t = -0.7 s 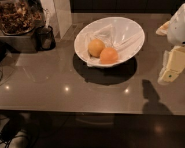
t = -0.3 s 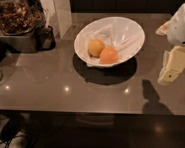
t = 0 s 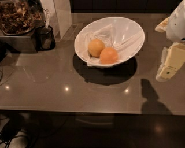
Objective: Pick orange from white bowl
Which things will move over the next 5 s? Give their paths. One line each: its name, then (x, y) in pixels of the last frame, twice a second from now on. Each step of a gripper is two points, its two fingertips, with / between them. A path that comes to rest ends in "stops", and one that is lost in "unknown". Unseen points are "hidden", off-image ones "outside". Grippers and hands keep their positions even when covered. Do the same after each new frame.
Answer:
robot gripper: (160, 79)/(157, 29) (147, 66)/(146, 21) (144, 60)/(143, 18) (138, 56)/(141, 17) (133, 51)/(139, 15) (128, 48)/(135, 13) (123, 48)/(130, 15) (119, 48)/(126, 17) (115, 47)/(122, 19) (112, 48)/(118, 22) (109, 53)/(114, 29)

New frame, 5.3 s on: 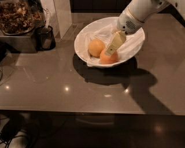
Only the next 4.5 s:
orange: (109, 56) (109, 56) (109, 56) (109, 56) (109, 56) (109, 56) (109, 56) (110, 56) (111, 55) (114, 46)
robot gripper: (108, 54)/(112, 32) (107, 54)/(112, 34) (107, 57)/(110, 38) (107, 59)/(110, 42) (106, 60)/(109, 44) (105, 62)/(108, 46) (105, 63)/(108, 48) (105, 63)/(108, 48) (107, 61)/(110, 46) (111, 52)/(112, 38)

